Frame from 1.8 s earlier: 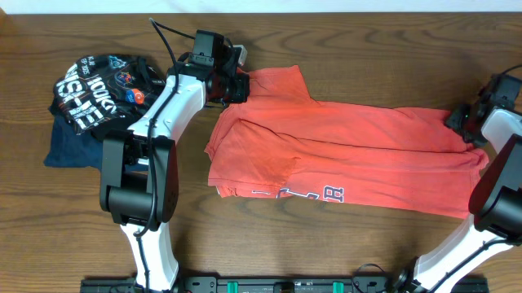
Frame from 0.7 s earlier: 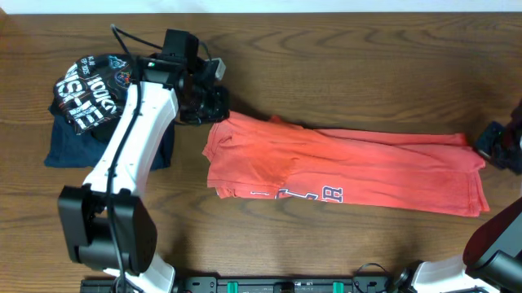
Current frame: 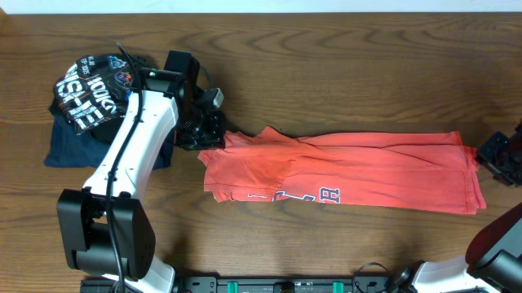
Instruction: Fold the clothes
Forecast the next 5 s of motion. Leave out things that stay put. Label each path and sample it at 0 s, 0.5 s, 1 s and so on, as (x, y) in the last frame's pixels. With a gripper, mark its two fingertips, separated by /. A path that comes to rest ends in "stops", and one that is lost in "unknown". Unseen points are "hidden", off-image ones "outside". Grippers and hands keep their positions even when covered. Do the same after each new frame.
robot's left gripper: (223, 143)/(224, 143) (223, 143)/(224, 143) (223, 143)/(224, 143) (223, 145)/(224, 145) (219, 165)/(220, 164) (212, 181)/(227, 179) (213, 174)/(228, 172) (213, 174)/(228, 172) (214, 172)/(228, 170) (214, 163)/(229, 161) (214, 165)/(229, 163)
robot's right gripper: (482, 164)/(496, 176) (470, 153)/(484, 165) (458, 169)/(458, 169) (474, 177)/(474, 177) (484, 193)/(484, 193) (478, 189)/(491, 199) (469, 173)/(498, 194) (453, 176)/(486, 195) (462, 182)/(462, 182) (481, 162)/(482, 162) (416, 152)/(416, 152)

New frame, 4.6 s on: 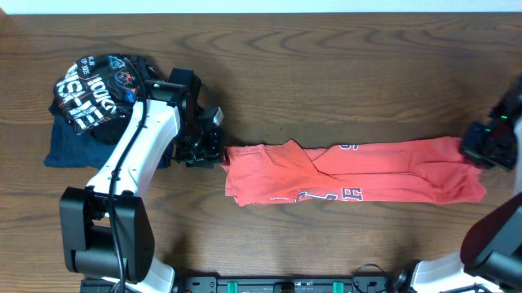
red printed t-shirt: (347, 173) (336, 173) (324, 173) (320, 173) (320, 173) (319, 174) (319, 176) (319, 177) (319, 177) (321, 177) (307, 177)
robot's left gripper: (214, 163)/(229, 161) (214, 165)/(229, 163) (214, 165)/(229, 163) (214, 163)/(229, 162) (214, 163)/(229, 161) (214, 163)/(229, 161) (214, 163)/(229, 161) (210, 164)/(233, 162) (213, 167)/(241, 165) (238, 179)/(260, 181) (229, 174)/(230, 174)
robot's right gripper: (469, 162)/(470, 162) (405, 151)/(405, 152) (350, 152)/(366, 154) (369, 136)/(380, 138) (336, 149)/(358, 153) (346, 164)/(346, 164) (346, 170)/(347, 170) (328, 175)/(353, 174) (356, 151)/(388, 156) (361, 154)/(393, 159) (367, 155)/(398, 161)

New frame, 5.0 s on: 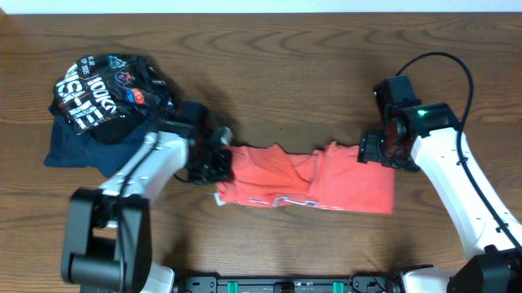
red printed t-shirt: (307, 177) (305, 177) (303, 177) (302, 177) (297, 176) (296, 176) (296, 176) (296, 176) (300, 174) stops
robot's left gripper: (229, 174)/(230, 174) (233, 149)/(233, 149) (314, 188)/(318, 191) (317, 184)/(323, 188) (306, 160)/(331, 179) (219, 112)/(251, 118) (234, 142)/(261, 144) (235, 152)/(261, 153) (248, 166)/(274, 172) (242, 175)/(267, 181) (242, 169)/(269, 176)
robot's right gripper: (367, 155)/(398, 161) (381, 156)/(413, 163) (381, 159)/(413, 166) (381, 160)/(414, 167) (378, 156)/(410, 162) (319, 149)/(341, 144) (301, 179)/(322, 161) (310, 179)/(317, 173) (335, 163)/(335, 163) (356, 160)/(367, 156) (320, 182)/(337, 173)

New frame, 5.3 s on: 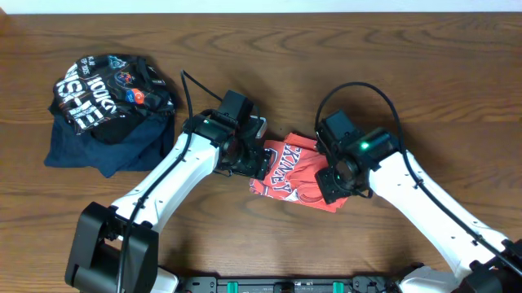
red printed t-shirt: (303, 173) (308, 172) (313, 171) (316, 170) (316, 170) (320, 169) (323, 168) (325, 168) stops
robot's left gripper: (243, 162)/(271, 170) (243, 162)/(271, 170) (243, 162)/(271, 170) (255, 134)/(282, 144) (275, 132)/(300, 146) (274, 144)/(298, 157) (273, 154)/(296, 167) (278, 115)/(305, 131) (279, 124)/(303, 139) (270, 149)/(292, 161) (265, 152)/(291, 166)
robot's right gripper: (325, 192)/(347, 184) (336, 174)/(336, 174) (366, 160)/(379, 158) (352, 169)/(372, 168) (326, 190)/(343, 187) (348, 199)/(348, 199) (371, 195)/(372, 195) (365, 151)/(379, 152) (352, 162)/(362, 162) (338, 147)/(348, 147) (335, 140)/(353, 136)

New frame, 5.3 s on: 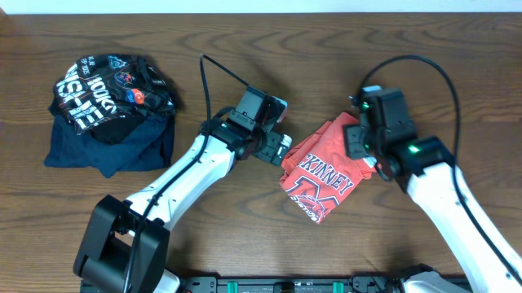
red printed t-shirt: (329, 168) (329, 168) (329, 168) (329, 168) (329, 168) (329, 168) (329, 168) (331, 171) (333, 175) (308, 154) (245, 96)
robot's left gripper: (256, 129)/(287, 146) (277, 103)/(304, 130) (300, 105)/(322, 128) (308, 112)/(328, 132) (323, 125)/(342, 145) (304, 109)/(325, 122) (325, 127)/(345, 147) (318, 126)/(339, 146) (326, 143)/(339, 155) (331, 156)/(332, 157) (258, 85)/(260, 85)
robot's right gripper: (350, 134)/(375, 130) (395, 148)/(425, 152) (392, 150)/(422, 154) stops

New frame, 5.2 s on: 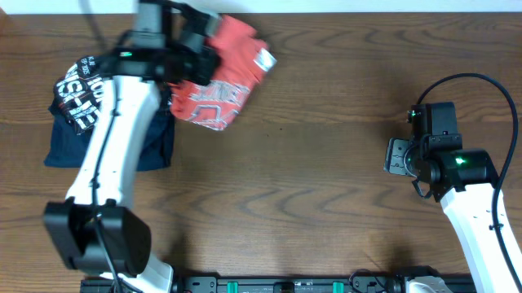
red printed t-shirt: (220, 73) (122, 65) (96, 80) (93, 83) stops
robot's left gripper: (214, 54)/(216, 55) (95, 40)/(97, 40) (44, 71)/(65, 63) outside/(40, 43) (123, 96)/(168, 92) (98, 119)/(155, 119) (117, 183)/(169, 183) (123, 200)/(173, 199) stops
robot's right gripper: (391, 153)/(422, 157) (391, 153)/(422, 157) (392, 155)/(422, 159) (383, 146)/(428, 153) (382, 101)/(426, 107) (417, 132)/(470, 142) (407, 173)/(457, 182) (402, 184)/(451, 192) (405, 164)/(456, 167) (392, 157)/(442, 155) (382, 165)/(429, 160)

